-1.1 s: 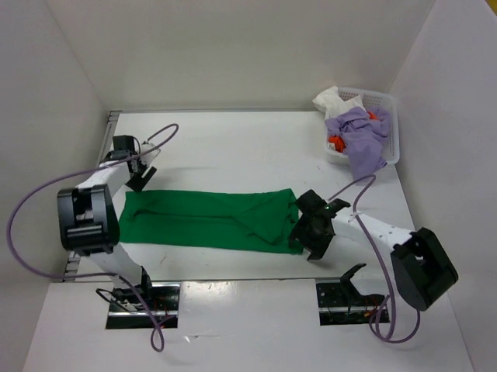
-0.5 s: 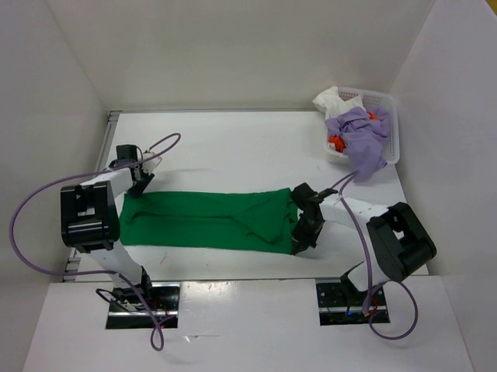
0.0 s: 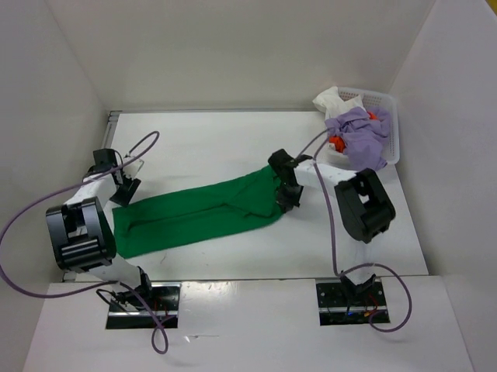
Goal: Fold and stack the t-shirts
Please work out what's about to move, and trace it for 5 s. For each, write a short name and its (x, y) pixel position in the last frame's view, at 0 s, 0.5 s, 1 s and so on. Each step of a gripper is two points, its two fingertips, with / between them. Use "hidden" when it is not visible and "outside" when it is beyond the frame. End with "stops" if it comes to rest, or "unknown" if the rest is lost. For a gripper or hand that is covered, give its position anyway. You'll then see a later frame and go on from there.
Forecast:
green t-shirt: (202, 212) (196, 190) (201, 186) (203, 185) (204, 184) (210, 184) (225, 187) (233, 190) stops
robot's left gripper: (108, 195)/(124, 203) (112, 196)/(132, 202) (115, 199)/(135, 204) (116, 203)/(137, 209) (118, 200)/(139, 207) (118, 195)/(140, 203) (160, 176)/(172, 200) (217, 227)/(204, 249) (226, 253)/(207, 266) (223, 257)/(218, 259) (213, 263)/(210, 266)
robot's right gripper: (285, 210)/(285, 210) (268, 146)/(270, 147) (263, 119)/(286, 121) (210, 227)/(221, 224) (182, 251)/(197, 249) (190, 253)/(190, 253) (262, 252)/(264, 252) (267, 253)/(278, 255) (259, 248)/(270, 249) (258, 251)/(267, 253) (262, 254)/(262, 254)

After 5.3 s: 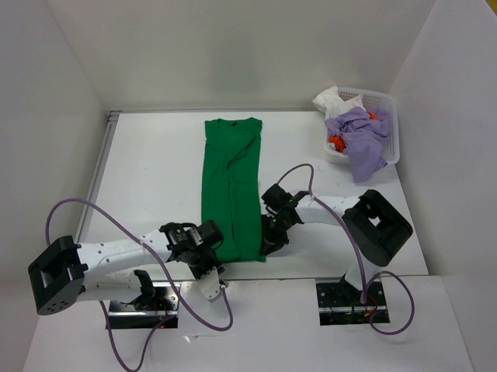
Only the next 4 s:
green t-shirt: (232, 191) (232, 191) (232, 191) (231, 191) (231, 191) (231, 189) (230, 182) (230, 173) (229, 164)
robot's left gripper: (213, 263)/(206, 268) (223, 249)/(205, 263) (213, 255)/(213, 255) (219, 248)/(203, 259) (213, 254)/(210, 256) (212, 252)/(212, 252) (209, 209)/(209, 209) (204, 178)/(204, 178) (210, 169)/(210, 169)
robot's right gripper: (261, 254)/(263, 254) (258, 252)/(269, 254) (266, 255)/(266, 255) (259, 257)/(269, 259) (261, 261)/(265, 261) (263, 259)/(263, 259) (258, 224)/(258, 224) (251, 185)/(251, 185) (254, 173)/(254, 173)

